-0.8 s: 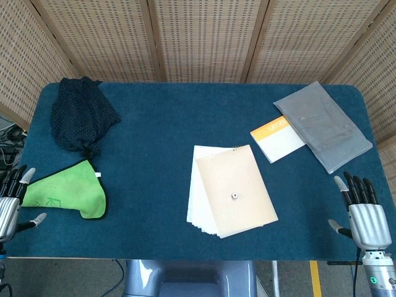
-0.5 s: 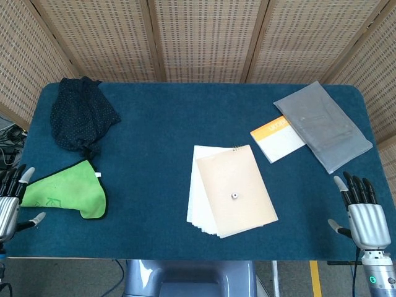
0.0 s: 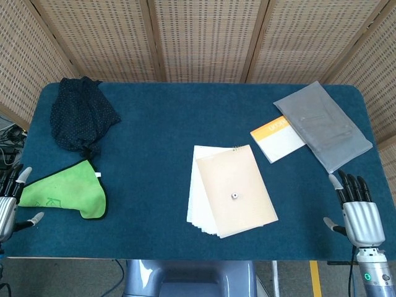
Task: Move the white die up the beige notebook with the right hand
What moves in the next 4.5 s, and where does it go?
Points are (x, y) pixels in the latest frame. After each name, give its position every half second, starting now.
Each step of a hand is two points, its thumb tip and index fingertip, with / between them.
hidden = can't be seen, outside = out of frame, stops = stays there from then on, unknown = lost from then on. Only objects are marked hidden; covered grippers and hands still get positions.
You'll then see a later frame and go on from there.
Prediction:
white die: (235, 196) (235, 196) (235, 196) (235, 196) (235, 196) (234, 196) (233, 193) (235, 181) (234, 170) (228, 173)
right robot hand: (325, 218)/(330, 175) (285, 196)/(281, 165) (248, 193)/(246, 174) (236, 201)/(235, 186) (235, 202)/(235, 189) (234, 201)/(234, 190) (233, 197)/(233, 189) (235, 186)/(234, 176) (244, 179)/(240, 160) (252, 186)/(247, 158)

